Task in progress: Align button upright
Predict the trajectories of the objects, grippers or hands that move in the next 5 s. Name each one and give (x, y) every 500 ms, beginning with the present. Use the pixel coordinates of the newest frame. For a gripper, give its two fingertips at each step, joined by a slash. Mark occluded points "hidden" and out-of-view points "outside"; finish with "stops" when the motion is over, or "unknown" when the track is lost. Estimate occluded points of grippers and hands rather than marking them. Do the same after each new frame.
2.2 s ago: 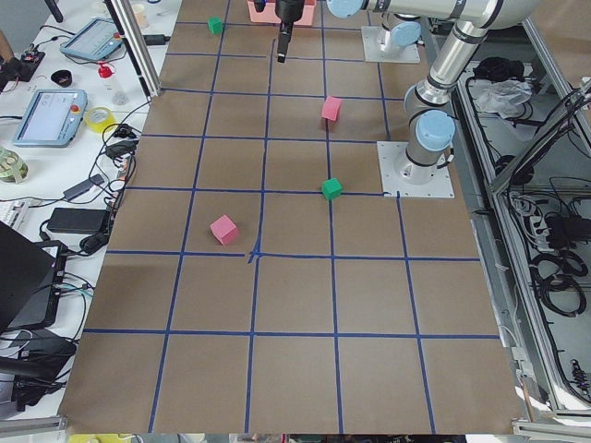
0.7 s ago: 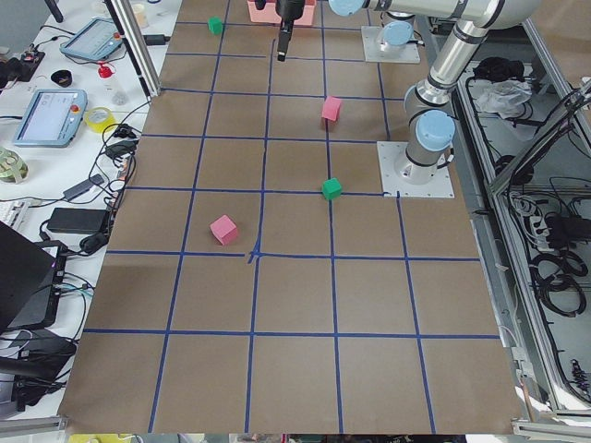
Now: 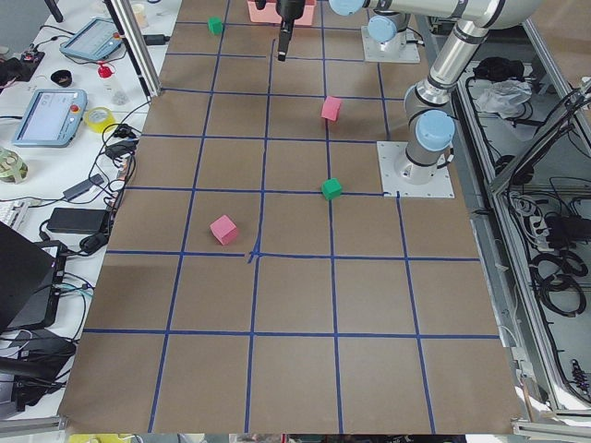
robot's right gripper: outside outside outside outside outside (274, 0)/outside (274, 2)/outside (274, 2)/outside (277, 3)/outside (280, 5)/outside outside

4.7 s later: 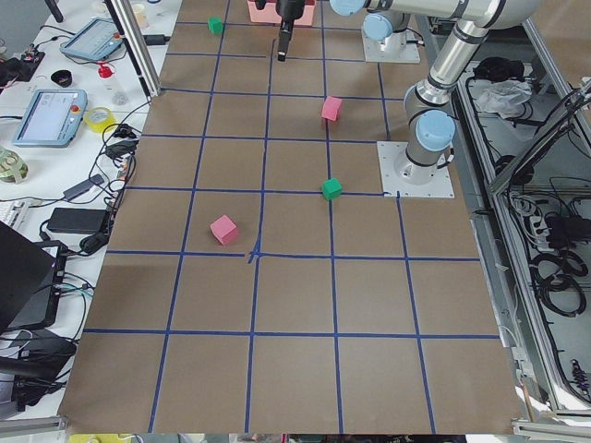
yellow-capped push button: hidden hidden hidden hidden (263, 12) (264, 53) (265, 81) (267, 99) (269, 105) stops
robot's right gripper: (280, 4)/outside outside outside outside (256, 7)/(257, 2) (257, 51)/(258, 46) (260, 85)/(261, 80) (260, 98)/(261, 93) (263, 101)/(264, 96) (265, 102)/(266, 95) (262, 93)/(264, 84)

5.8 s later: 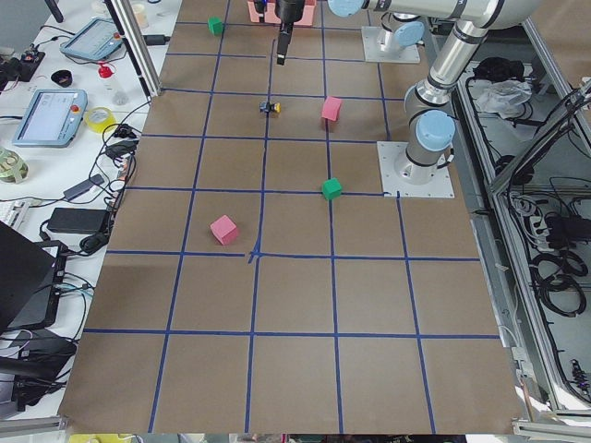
yellow-capped push button: (270, 107) (270, 107) (270, 107) (270, 107) (270, 107) (270, 107) (270, 107) (267, 104) (264, 100) (261, 95) hidden
robot's left gripper: (280, 66)/(284, 49) (275, 76)/(279, 60) (272, 89)/(274, 75) (277, 101)/(275, 86) (282, 106)/(280, 90) (283, 111)/(281, 97) (278, 114)/(278, 101) (276, 114)/(277, 105) (272, 108)/(272, 101) (269, 101)/(267, 93) (278, 82)/(273, 75)
robot's right gripper: (261, 16)/(263, 6) outside outside stops

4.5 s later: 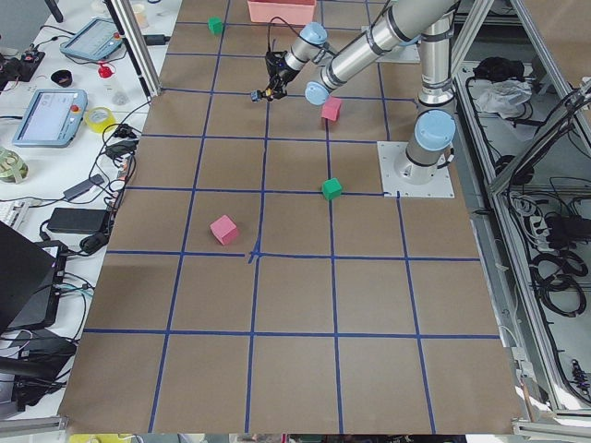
robot's left gripper: (269, 101)/(267, 93) (278, 81)/(273, 74) (276, 70)/(268, 65) (273, 75)/(264, 72) (273, 79)/(264, 77) (275, 80)/(262, 78) (272, 73)/(255, 69) (268, 63)/(252, 52) (277, 68)/(264, 50) (288, 75)/(287, 57) (269, 78)/(276, 62)

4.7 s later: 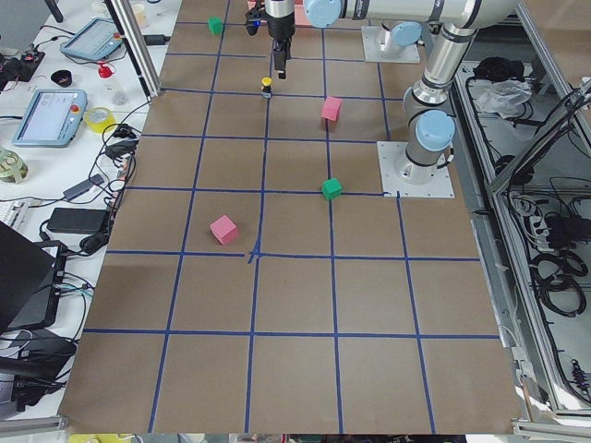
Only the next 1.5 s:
robot's left gripper: (284, 79)/(287, 61) (262, 76)/(269, 59) (255, 72)/(256, 55) (258, 73)/(256, 54)

